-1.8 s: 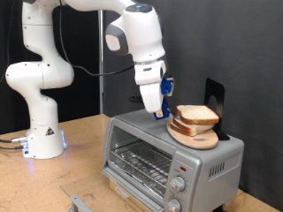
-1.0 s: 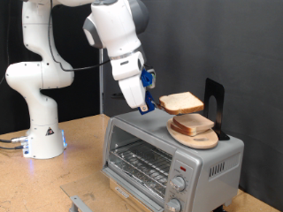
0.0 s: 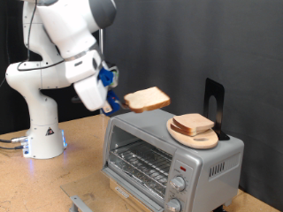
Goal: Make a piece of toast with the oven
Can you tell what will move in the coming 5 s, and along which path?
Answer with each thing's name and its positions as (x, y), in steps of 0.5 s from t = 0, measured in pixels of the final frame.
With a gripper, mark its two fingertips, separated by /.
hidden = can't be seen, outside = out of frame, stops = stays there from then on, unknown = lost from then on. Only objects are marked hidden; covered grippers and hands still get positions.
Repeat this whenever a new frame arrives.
slice of white bread: (147, 99) (120, 103) (107, 125) (96, 152) (91, 173) (110, 173) (125, 166) (132, 162) (136, 159) (132, 158) (123, 160)
metal spatula with black handle and blue grip block: (116, 102) (87, 107) (74, 126) (63, 149) (59, 167) (81, 167) (96, 161) (104, 157) (109, 154) (106, 152) (96, 153)
gripper: (110, 108)/(111, 103) (77, 113)/(79, 108) (69, 122)/(70, 117) (51, 154)/(54, 149) (48, 174)/(51, 168) (71, 176)/(73, 170) (92, 166)/(92, 161) (97, 161)/(98, 156) (106, 159)/(105, 156) (103, 155)/(102, 151) (89, 158)/(88, 154)

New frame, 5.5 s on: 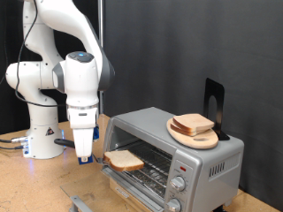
slice of white bread: (123, 160) (134, 152) (140, 152) (143, 158) (142, 159) (144, 159) (148, 159) (149, 159) stops
metal spatula with black handle and blue grip block: (90, 154) (100, 145) (107, 144) (110, 148) (104, 151) (103, 152) (100, 151) (91, 151) (81, 152) (74, 151) (71, 139)
gripper: (85, 158)/(85, 154) (95, 148)/(95, 144) (103, 146)/(103, 142) (104, 152)/(104, 148) (97, 156)/(97, 152) (96, 157)/(96, 152) (102, 155)/(102, 151) (102, 155)/(102, 151) (80, 155)/(81, 150) (68, 156)/(69, 150) (60, 146)/(61, 140)

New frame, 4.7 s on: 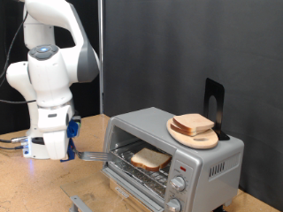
metal spatula with black handle and blue grip block: (71, 151) (70, 131) (69, 110) (90, 97) (115, 83) (137, 74) (150, 76) (151, 89) (149, 102) (149, 111) (150, 112)
gripper: (66, 155)/(67, 149) (59, 137)/(61, 131) (62, 115)/(63, 110) (85, 103)/(85, 97) (110, 88)/(109, 83) (133, 77)/(131, 73) (148, 79)/(146, 75) (146, 93)/(145, 89) (143, 109)/(142, 105) (145, 115)/(144, 110) (146, 116)/(144, 106)

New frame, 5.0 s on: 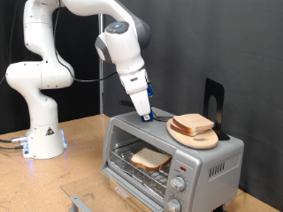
gripper: (146, 116)/(144, 106) (150, 113)/(145, 106) (151, 105)/(145, 98) (148, 97)/(144, 89) (128, 90)/(124, 79) (116, 94)/(115, 81) (107, 94)/(114, 77) (100, 96)/(110, 76) (84, 105)/(96, 83) (61, 116)/(75, 95) (61, 109)/(72, 86)

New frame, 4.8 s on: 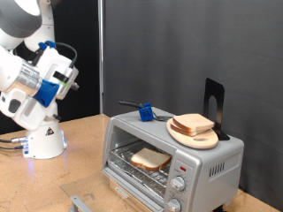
glass oven door with gray handle: (108, 201) (108, 201) (108, 201) (108, 201) (108, 201) (108, 201) (109, 200) (110, 192) (115, 179) (126, 167) (137, 161)
gripper: (61, 116)/(74, 94) (53, 119)/(64, 95) (53, 153)/(65, 131) (51, 175)/(66, 154) (58, 191)/(73, 171) (64, 194)/(78, 175) (75, 191)/(88, 172) (79, 174)/(89, 154) (83, 151)/(92, 131) (97, 137)/(105, 117) (106, 133)/(114, 113)

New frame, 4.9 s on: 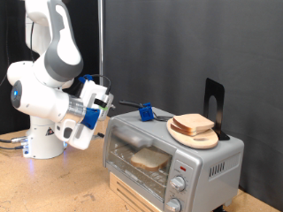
gripper: (104, 133)/(112, 113) (104, 133)/(113, 114) (84, 140)/(96, 121) (87, 134)/(96, 114) (91, 144)/(97, 121) (95, 141)/(98, 117) (116, 160)/(118, 135) (122, 166)/(124, 141) (139, 185)/(141, 158) (153, 207)/(157, 180) outside/(159, 196)

